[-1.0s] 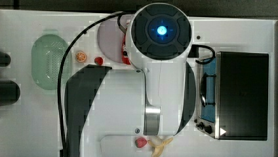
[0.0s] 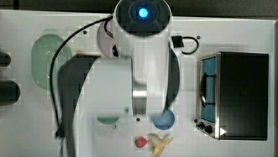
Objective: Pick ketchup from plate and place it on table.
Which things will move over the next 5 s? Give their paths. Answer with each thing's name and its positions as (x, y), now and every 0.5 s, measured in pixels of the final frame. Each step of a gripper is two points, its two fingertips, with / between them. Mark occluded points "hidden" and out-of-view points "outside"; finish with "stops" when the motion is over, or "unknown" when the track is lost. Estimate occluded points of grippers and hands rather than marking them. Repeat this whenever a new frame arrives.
red ketchup bottle: (129, 45) (129, 45) (129, 45) (128, 44) (125, 42) (124, 39) (127, 35) (150, 47) (157, 68) (152, 80) (150, 81)
gripper: (149, 75)/(126, 59) (143, 70)/(123, 63) (139, 58)/(121, 55) (138, 53)/(121, 52) (134, 51)/(121, 51) (133, 51)/(121, 50) (143, 46)/(127, 44) (160, 62)/(142, 57) (164, 93)/(149, 87) (157, 92)/(143, 87) (156, 98)/(139, 92)

